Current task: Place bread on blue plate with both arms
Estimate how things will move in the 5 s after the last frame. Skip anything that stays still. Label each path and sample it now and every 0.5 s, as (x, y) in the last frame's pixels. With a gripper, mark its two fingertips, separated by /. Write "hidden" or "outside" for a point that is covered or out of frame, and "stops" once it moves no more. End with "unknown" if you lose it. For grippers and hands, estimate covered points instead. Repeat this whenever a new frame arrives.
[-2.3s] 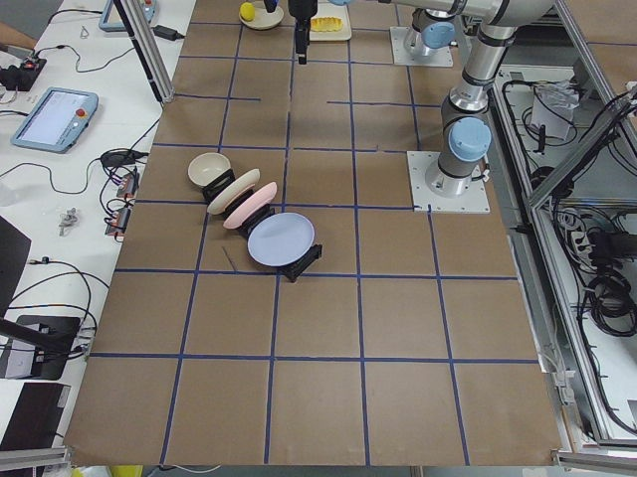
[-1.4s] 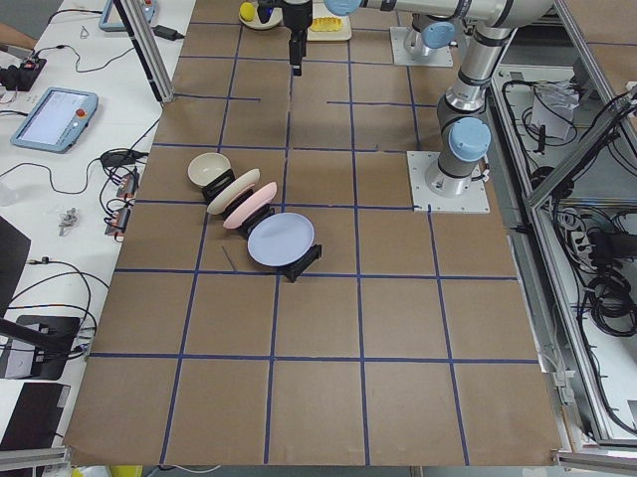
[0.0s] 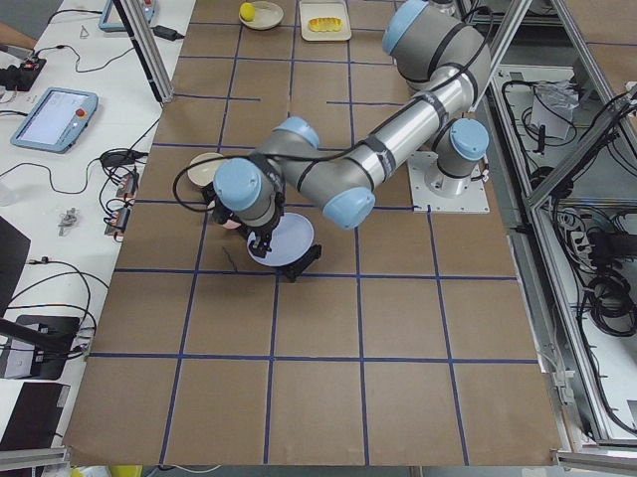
blue plate: (281, 240) (281, 240) (281, 240) (281, 240) (288, 234) (296, 228) (310, 200) (326, 152) (322, 111) (316, 85) (306, 90)
right gripper: (259, 257)/(267, 248) (259, 279)/(260, 267) (260, 284)/(258, 271) (261, 276)/(259, 264) (268, 265)/(267, 256) (276, 254)/(275, 247) (289, 220)/(288, 215) (305, 165)/(305, 160) (303, 119)/(303, 115) (298, 91)/(298, 87) (288, 94)/(288, 90)

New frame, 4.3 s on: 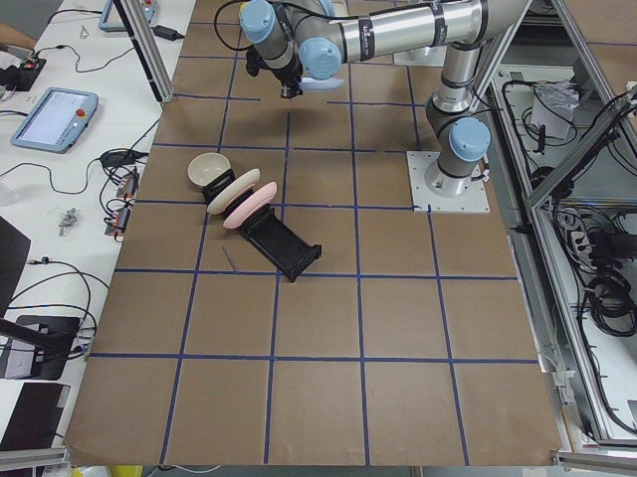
blue plate: (320, 83) (309, 88) (299, 93) (290, 97) stops
yellow ridged bread: hidden hidden hidden (296, 4) (290, 33) (285, 62) (282, 86) (282, 92) stops
right gripper: (302, 89)/(302, 85) (292, 93)/(292, 89) (282, 96)/(282, 92) (274, 99)/(274, 94) (287, 92)/(287, 86) (299, 86)/(300, 78) (304, 81)/(305, 73) (309, 78)/(310, 70) stops
left gripper: outside outside outside (300, 8)/(300, 3) (295, 37)/(295, 31) (291, 65)/(291, 59) (288, 90)/(288, 83) (288, 96)/(288, 89) stops

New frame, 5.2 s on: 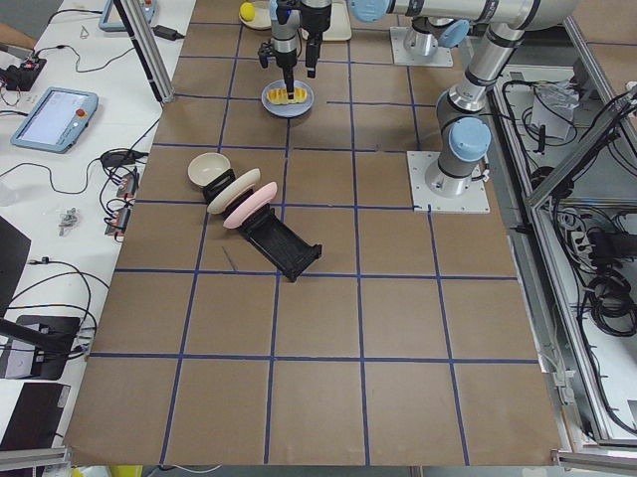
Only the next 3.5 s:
right gripper: (311, 78)/(312, 70) (309, 78)/(310, 70) (308, 78)/(309, 70) (295, 75)/(296, 67) (286, 73)/(287, 66) stops
left gripper: (291, 99)/(291, 91) (276, 63)/(276, 56) (262, 28)/(262, 20) outside outside outside outside outside

